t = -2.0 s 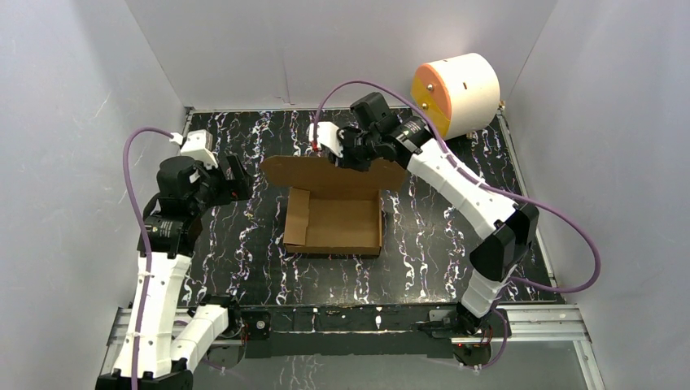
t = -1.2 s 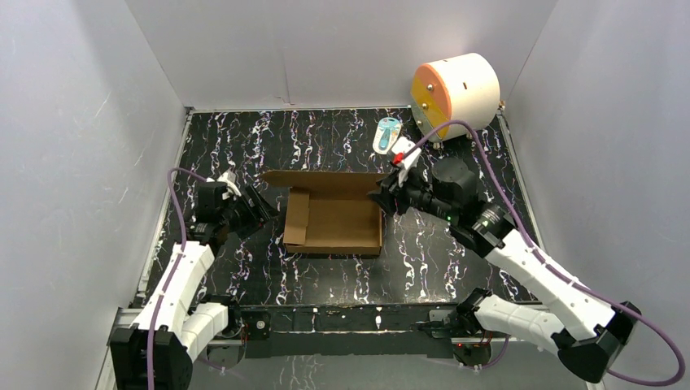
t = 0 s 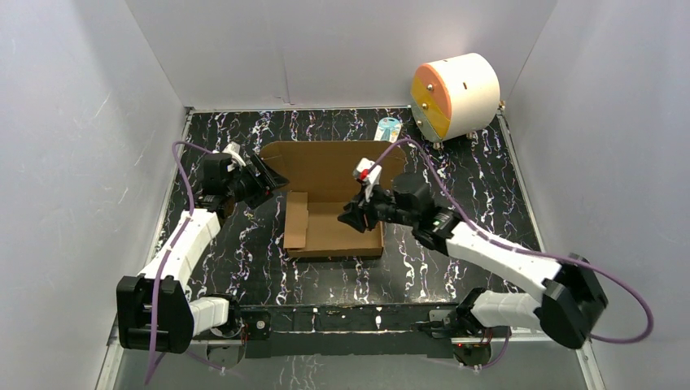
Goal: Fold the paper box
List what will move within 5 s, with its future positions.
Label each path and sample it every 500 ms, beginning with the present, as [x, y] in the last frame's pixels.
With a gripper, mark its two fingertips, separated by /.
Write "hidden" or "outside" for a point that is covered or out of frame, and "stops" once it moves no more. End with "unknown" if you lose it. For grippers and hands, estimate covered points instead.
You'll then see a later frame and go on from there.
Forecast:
brown cardboard box: [333, 196] [333, 199] [333, 198] [336, 197] [343, 197] [347, 199] [347, 199] [350, 198] [350, 198] stops
robot's left gripper: [273, 193]/[287, 180] [275, 213]/[288, 201] [281, 222]/[290, 215] [290, 225]/[298, 221] [294, 225]/[303, 223] [291, 226]/[298, 226] [287, 219]/[293, 220] [288, 215]/[293, 216] [288, 217]/[293, 217] [287, 225]/[300, 226] [282, 220]/[301, 218]
robot's right gripper: [337, 217]/[343, 208] [310, 218]/[317, 213] [307, 222]/[311, 220] [314, 220]/[318, 219] [317, 224]/[320, 223] [324, 226]/[327, 225] stops

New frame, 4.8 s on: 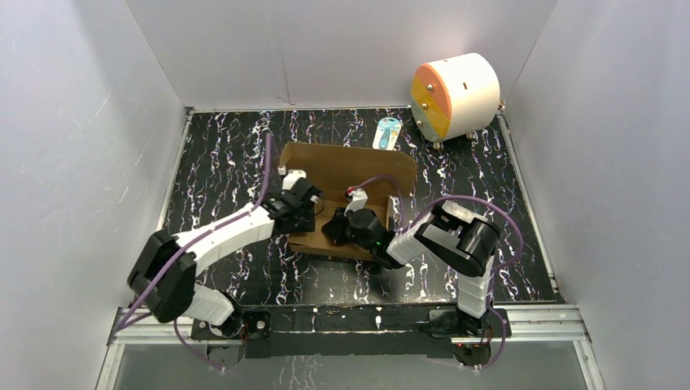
brown cardboard box: [345, 199] [344, 198] [344, 197] [345, 197] [343, 193] [338, 188] stops
robot's left gripper: [285, 224]/[304, 223] [290, 221]/[301, 220] [289, 223]/[295, 224] [290, 222]/[294, 223] [293, 224]/[297, 224] [293, 229]/[300, 229] [287, 228]/[295, 224] [288, 221]/[293, 217] [290, 222]/[293, 219] [289, 228]/[296, 224] [288, 239]/[295, 231]
robot's right gripper: [323, 225]/[327, 225] [320, 227]/[323, 227] [318, 227]/[321, 226] [314, 222]/[317, 221] [301, 217]/[302, 216] [296, 219]/[297, 219] stops

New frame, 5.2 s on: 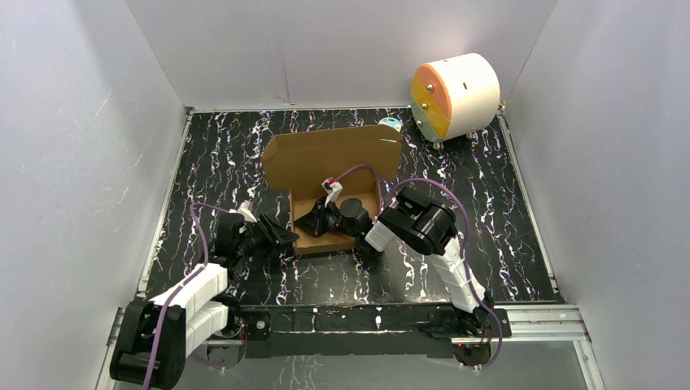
robot's left gripper: [292, 242]/[297, 236] [292, 241]/[297, 236] [291, 240]/[295, 237] [289, 237]/[293, 235] [288, 237]/[291, 237] [284, 236]/[286, 236] [280, 235]/[285, 234] [266, 233]/[283, 229] [239, 214]/[267, 204] [229, 180]/[257, 171] [230, 171]/[257, 166]
robot's right gripper: [295, 221]/[296, 221] [295, 221]/[296, 221] [294, 221]/[295, 220] [294, 221]/[295, 220] [294, 220]/[295, 220] [305, 218]/[308, 216] [319, 211]/[323, 209] [326, 208]/[334, 203] [360, 193]/[377, 182] [391, 166]/[410, 153] [378, 167]/[389, 153]

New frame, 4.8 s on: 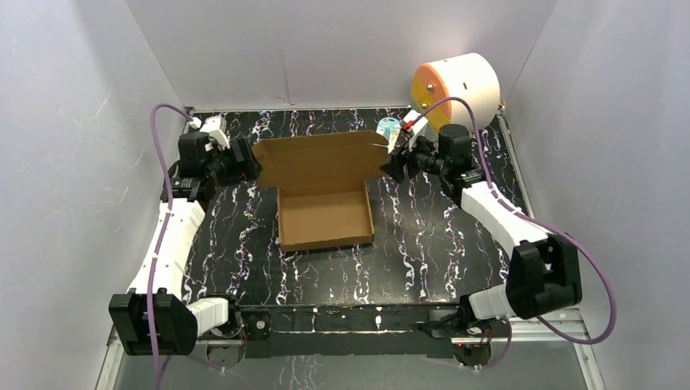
robot's left gripper: [232, 172]/[260, 166] [231, 167]/[257, 166] [240, 168]/[263, 170] [242, 164]/[261, 164] [245, 159]/[256, 158] [267, 159]/[272, 159] [260, 158]/[279, 157] [238, 157]/[266, 158] [238, 160]/[263, 163] [249, 164]/[264, 165] [262, 170]/[269, 169]
robot's right gripper: [380, 166]/[394, 151] [376, 162]/[385, 150] [377, 154]/[383, 145] [381, 147]/[388, 138] [373, 146]/[377, 142] [370, 143]/[370, 143] [368, 143]/[373, 141] [376, 147]/[389, 137] [374, 152]/[382, 141] [375, 151]/[377, 148] [372, 151]/[373, 151]

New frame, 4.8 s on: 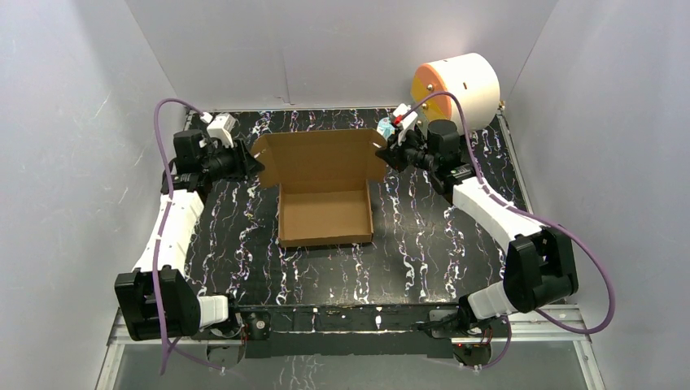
robot's left gripper: [256, 166]/[264, 166] [272, 169]/[280, 168] [275, 166]/[283, 165] [277, 164]/[284, 161] [278, 178]/[285, 174] [279, 179]/[286, 175] stops
robot's right gripper: [375, 152]/[376, 151] [370, 151]/[372, 151] [372, 149]/[372, 149] [367, 150]/[369, 150] [368, 158]/[370, 158] [367, 157]/[369, 157] [364, 155]/[368, 156] [361, 155]/[369, 155] [370, 167]/[373, 167] stops

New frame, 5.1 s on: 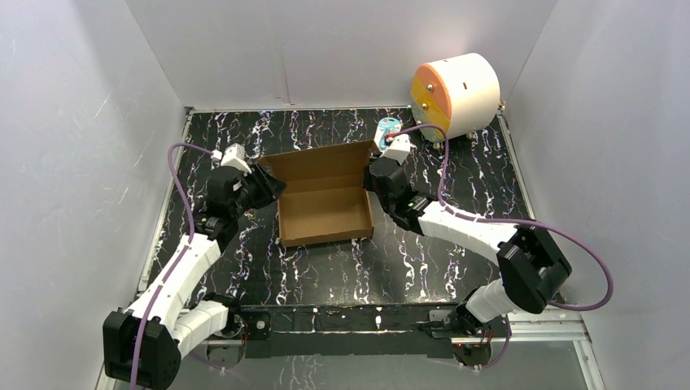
brown cardboard box: [322, 193] [322, 198] [324, 206] [326, 214] [328, 219] [328, 221] [329, 223] [331, 226] [333, 229] [334, 229] [332, 221]
robot's left gripper: [277, 187]/[285, 184] [278, 202]/[286, 198] [274, 224]/[285, 217] [256, 233]/[274, 221] [228, 224]/[248, 210] [265, 197]/[286, 190] [284, 218]/[299, 212] [286, 243]/[301, 235] [279, 250]/[295, 239] [283, 246]/[296, 237] [285, 231]/[297, 223]
robot's right gripper: [367, 168]/[369, 168] [366, 177]/[369, 178] [363, 207]/[372, 206] [367, 205]/[386, 200] [376, 192]/[399, 182] [358, 169]/[381, 156] [357, 192]/[375, 180] [365, 219]/[381, 208] [365, 220]/[382, 209] [369, 205]/[383, 198] [371, 210]/[382, 206]

